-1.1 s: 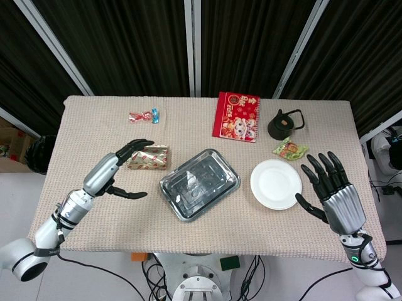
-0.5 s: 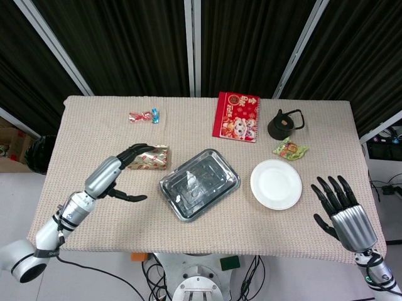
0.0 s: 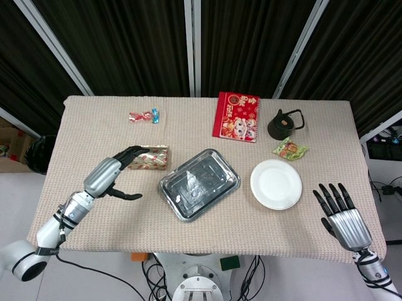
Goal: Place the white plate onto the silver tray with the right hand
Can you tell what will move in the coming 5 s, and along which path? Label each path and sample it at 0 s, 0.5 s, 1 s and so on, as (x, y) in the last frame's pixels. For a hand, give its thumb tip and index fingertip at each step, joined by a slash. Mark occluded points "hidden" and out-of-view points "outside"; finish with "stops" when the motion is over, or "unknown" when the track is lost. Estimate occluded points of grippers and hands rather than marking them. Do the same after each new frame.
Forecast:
white plate: (276, 184) (276, 184) (276, 184) (276, 184) (276, 184) (275, 184) (276, 181) (276, 172) (254, 165) (212, 166) (196, 168)
left robot hand: (142, 196)/(150, 150) (139, 198)/(147, 154) (136, 199)/(144, 155) (136, 200)/(144, 156) (134, 199)/(143, 156) (134, 200)/(143, 156) (136, 201)/(146, 157) (136, 200)/(145, 157) (131, 197)/(139, 153) (121, 191)/(126, 146) (113, 187)/(117, 142)
right robot hand: (322, 219)/(314, 191) (293, 218)/(283, 198) (288, 213)/(284, 201) (286, 211)/(282, 199) (283, 208)/(280, 198) (283, 206)/(281, 197) (287, 200)/(286, 191) (288, 186)/(288, 178) (267, 179)/(265, 171) (224, 179)/(219, 171) (204, 181)/(199, 173)

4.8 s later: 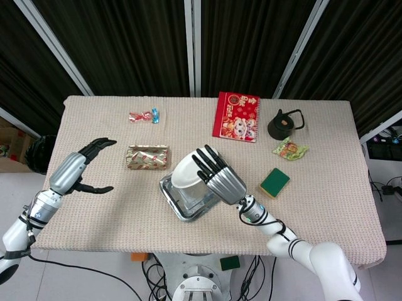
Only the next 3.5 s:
white plate: (195, 168) (197, 169) (203, 176) (205, 182) stops
left robot hand: (113, 187)/(117, 142) (114, 187)/(117, 142) (117, 189)/(121, 144) (118, 192)/(123, 147) (119, 193)/(124, 148) (119, 193)/(124, 148) (117, 193)/(121, 147) (89, 202)/(90, 160)
right robot hand: (203, 180)/(199, 172) (205, 182)/(200, 174) (214, 192)/(210, 184) (216, 200)/(212, 193) (217, 201)/(212, 194) (217, 200)/(206, 188) (241, 202)/(225, 182) (314, 212)/(314, 180)

